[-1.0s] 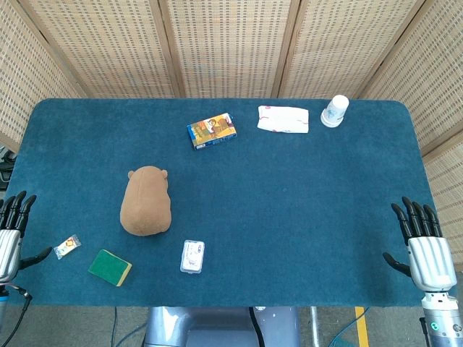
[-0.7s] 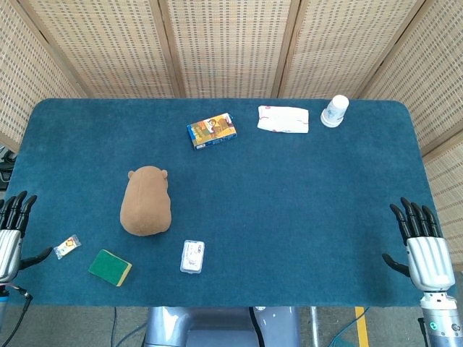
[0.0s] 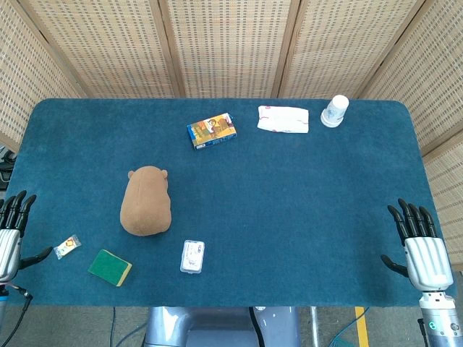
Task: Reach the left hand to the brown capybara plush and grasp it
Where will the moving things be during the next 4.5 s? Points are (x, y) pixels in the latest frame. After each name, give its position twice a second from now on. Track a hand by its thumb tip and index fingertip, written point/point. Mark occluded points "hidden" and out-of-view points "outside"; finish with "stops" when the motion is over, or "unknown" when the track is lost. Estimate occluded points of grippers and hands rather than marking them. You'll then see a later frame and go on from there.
left robot hand: (52, 248)/(35, 195) (55, 243)/(42, 192) (67, 210)/(69, 189) (85, 180)/(88, 165) (109, 173)/(111, 163) (122, 174)/(124, 166) (129, 179)/(131, 171) (134, 180)/(137, 171) (139, 179)/(140, 168) (139, 176)/(140, 169)

